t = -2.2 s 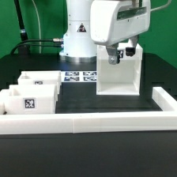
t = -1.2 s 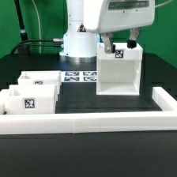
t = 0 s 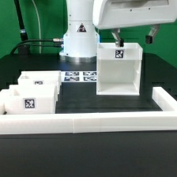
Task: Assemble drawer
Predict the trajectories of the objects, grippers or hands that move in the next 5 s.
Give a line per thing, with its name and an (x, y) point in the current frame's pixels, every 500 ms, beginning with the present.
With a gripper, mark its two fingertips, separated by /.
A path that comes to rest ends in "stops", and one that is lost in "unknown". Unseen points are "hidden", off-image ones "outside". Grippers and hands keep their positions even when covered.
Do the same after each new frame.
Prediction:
white drawer housing: (119, 69) (119, 69) (119, 69) (119, 69) (119, 69) (119, 69) (120, 74) (120, 82) (121, 84) (120, 83) (119, 82)
gripper: (122, 46)/(146, 43) (123, 46)/(148, 43) (124, 46)/(149, 45) (126, 52)/(150, 51) (136, 52)/(139, 52) (137, 52)/(138, 52) (140, 56)/(141, 56) (140, 63)/(141, 63) (140, 63)/(142, 63) (139, 64)/(141, 63) (141, 64)/(143, 64)

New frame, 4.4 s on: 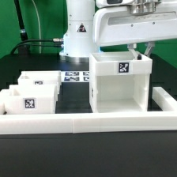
white drawer housing: (120, 84) (119, 82) (118, 80) (123, 79) (132, 79) (139, 79) (144, 82) (148, 85) stops
gripper: (140, 63)/(142, 63) (140, 64)/(142, 64) (139, 63)/(141, 63) (141, 65)/(143, 65) (143, 66)/(144, 66) (146, 66)/(147, 66) (155, 70)/(156, 70) (159, 73)/(160, 73) (159, 72)/(162, 73) (156, 71)/(168, 71) (143, 54)/(159, 50)

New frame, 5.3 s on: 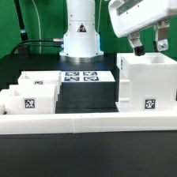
gripper: (141, 55)/(159, 50) (108, 53)/(141, 48) (100, 54)/(135, 48) (59, 60)/(92, 57) (56, 63)/(88, 60) (50, 73)/(81, 71) (46, 78)/(75, 76) (40, 88)/(68, 87) (36, 98)/(64, 98) (39, 99)/(61, 99) (52, 100)/(55, 100)

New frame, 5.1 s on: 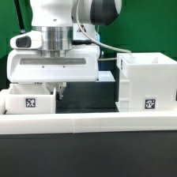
white drawer with knob: (32, 99) (33, 97) (38, 89) (45, 92) (53, 94) (68, 96) (69, 97) (74, 99) (75, 100) (76, 100) (80, 100)
gripper: (52, 100)/(54, 100) (54, 99)/(56, 99) (58, 89)/(60, 89) (62, 91)/(63, 91) (60, 92)/(62, 91) (69, 92)/(70, 92) (69, 93)/(70, 93) (73, 94)/(73, 94) (74, 93)/(74, 93) (74, 93)/(74, 93) (79, 94)/(80, 93)

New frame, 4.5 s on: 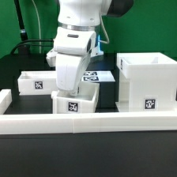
white drawer with knob: (76, 100) (80, 100) (84, 100) (88, 100) (91, 100) (94, 100) (99, 100) (101, 102) (103, 102) (104, 102) (106, 102)
gripper: (74, 93)/(74, 93) (79, 94)/(80, 93) (81, 95)/(82, 94) (82, 96)/(82, 95) (89, 94)/(89, 94) (89, 95)/(89, 94) (91, 95)/(91, 95) (92, 96)/(92, 95) (93, 97)/(93, 96) (93, 97)/(93, 96) (97, 97)/(97, 96)

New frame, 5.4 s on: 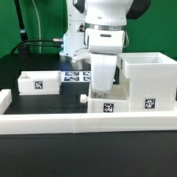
white drawer with knob: (108, 102) (110, 101) (110, 101) (112, 101) (113, 102) (113, 104) (113, 104) (113, 104) (113, 104) (119, 103) (125, 103)
gripper: (98, 97)/(98, 96) (100, 97)/(100, 97) (100, 97)/(100, 96) (100, 97)/(100, 96) (103, 97)/(102, 96) (103, 98)/(102, 93) (103, 88)/(101, 79) (80, 80)/(81, 71) (68, 91)/(69, 81) (72, 99)/(74, 88) (88, 103)/(91, 91)

